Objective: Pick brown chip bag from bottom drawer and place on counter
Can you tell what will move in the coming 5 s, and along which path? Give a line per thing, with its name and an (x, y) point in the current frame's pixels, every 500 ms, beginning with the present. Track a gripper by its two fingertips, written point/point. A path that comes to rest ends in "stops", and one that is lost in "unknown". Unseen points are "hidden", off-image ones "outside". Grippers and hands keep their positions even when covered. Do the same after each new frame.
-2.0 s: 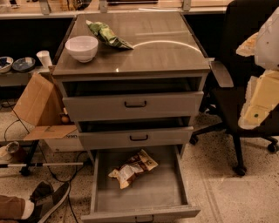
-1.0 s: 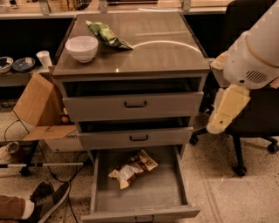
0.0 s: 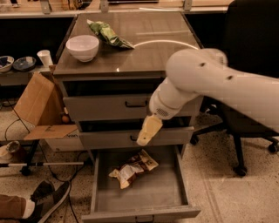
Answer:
robot gripper with yellow fingers: (139, 144)/(152, 103) (121, 144)/(139, 114) (117, 146)/(140, 120) (115, 149)/(142, 128) (108, 155)/(141, 144) (101, 162)/(139, 161) (100, 166)/(138, 176) (100, 166)/(137, 177) (104, 163)/(137, 178) (108, 160)/(135, 181) (113, 161)/(136, 184)

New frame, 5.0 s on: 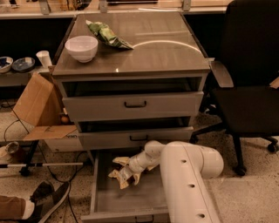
brown chip bag: (133, 169) (133, 169) (133, 169) (133, 169) (132, 170) (135, 172) (140, 175) (150, 177) (158, 176) (169, 169) (183, 155)
robot gripper with yellow fingers: (113, 161)/(136, 184) (118, 162)/(137, 187) (122, 166)/(136, 187) (123, 171)/(133, 184) (125, 175)/(130, 181) (129, 176)/(134, 181) (136, 177)/(140, 182) (147, 177)/(151, 182) (156, 175)/(160, 180) (167, 167)/(170, 172) (180, 152)/(184, 158)

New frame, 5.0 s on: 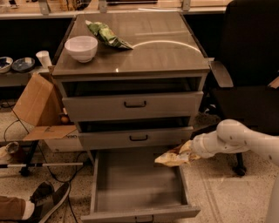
brown chip bag: (183, 155) (201, 140) (207, 135) (208, 131) (214, 119) (212, 91) (211, 62) (200, 40) (184, 32) (167, 23) (159, 23)
robot gripper with yellow fingers: (180, 152)/(184, 158) (197, 136)/(201, 142) (203, 131)/(207, 136) (205, 127)/(209, 132) (213, 115)/(216, 122) (209, 84)/(213, 90) (206, 52)/(211, 59) (194, 29)/(199, 36) (178, 19)/(183, 27) (162, 10)/(167, 17) (154, 10)/(159, 18)

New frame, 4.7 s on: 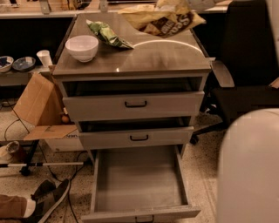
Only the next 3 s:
brown chip bag: (162, 20) (157, 25) (152, 30) (152, 34) (151, 38) (152, 46) (154, 49)
robot gripper with yellow fingers: (156, 7)/(161, 14) (153, 12)/(158, 20) (150, 18)/(154, 26) (151, 27)/(154, 33) (151, 35)/(154, 41) (149, 33)/(156, 47) (145, 19)/(160, 52)

